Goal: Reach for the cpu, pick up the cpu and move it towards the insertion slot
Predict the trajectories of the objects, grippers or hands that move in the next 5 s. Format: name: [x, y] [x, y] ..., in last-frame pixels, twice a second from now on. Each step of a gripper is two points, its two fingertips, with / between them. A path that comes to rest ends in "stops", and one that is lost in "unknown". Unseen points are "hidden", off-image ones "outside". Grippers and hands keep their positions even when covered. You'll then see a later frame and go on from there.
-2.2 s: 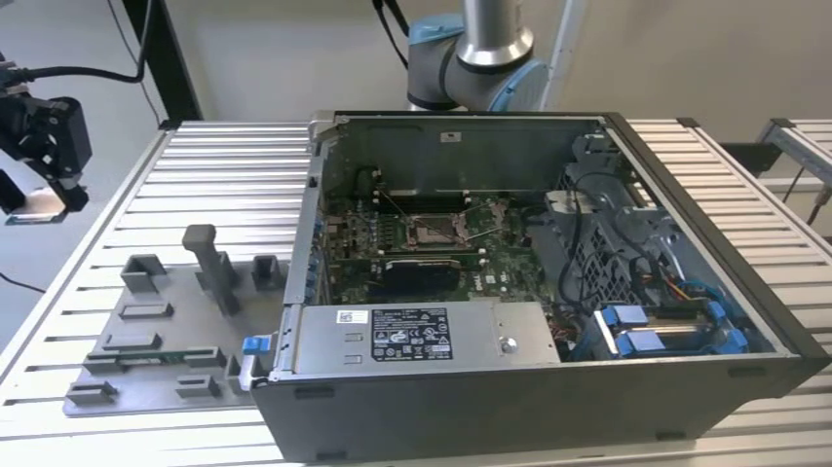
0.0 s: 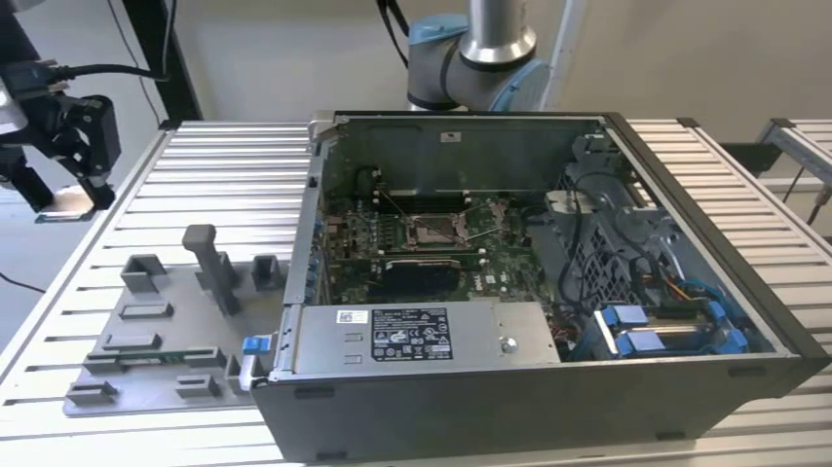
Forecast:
square metallic CPU: [69, 204] [92, 202] [114, 201] [137, 200] [157, 199] [178, 198] [200, 198] [222, 197] [246, 196] [269, 196] [295, 195]
gripper: [76, 201]/[76, 201] [102, 202]/[102, 202] [128, 202]/[128, 202] [146, 202]/[146, 202] [165, 202]/[165, 202] [186, 202]/[186, 202] [208, 202]/[208, 202] [230, 202]/[230, 202] [253, 202]/[253, 202] [277, 203]/[277, 203] [301, 203]/[301, 203]

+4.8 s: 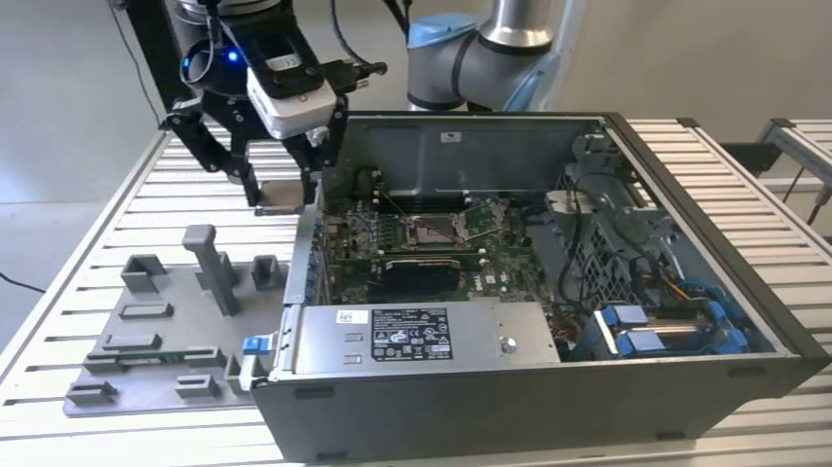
square metallic CPU: [281, 195] [316, 195] [341, 194] [364, 193] [388, 192] [412, 192] [435, 191] [450, 190] [463, 190] stops
gripper: [292, 203]/[292, 203] [320, 203]/[320, 203] [344, 203]/[344, 203] [367, 203]/[367, 203] [390, 203]/[390, 203] [412, 203]/[412, 203] [435, 203]/[435, 203] [454, 203]/[454, 203] [465, 203]/[465, 203] stops

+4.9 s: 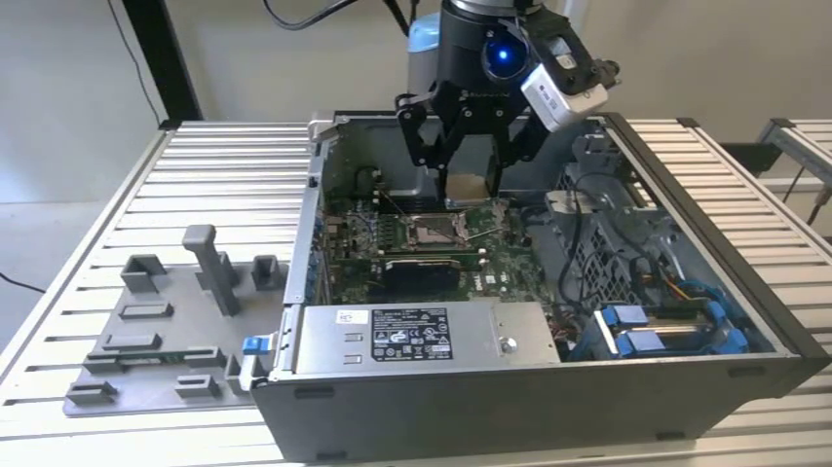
square metallic CPU: [467, 188] [464, 182] [462, 178] [461, 174] [460, 171] [459, 167] [457, 164] [454, 158] [452, 153] [448, 147] [446, 140]
gripper: [465, 201]/[465, 201] [463, 195]/[463, 195] [462, 191]/[462, 191] [461, 191]/[461, 191] [460, 187]/[460, 187] [458, 180]/[458, 180] [456, 174]/[456, 174] [454, 168]/[454, 168] [450, 162]/[450, 162] [447, 156]/[447, 156] [445, 149]/[445, 149]

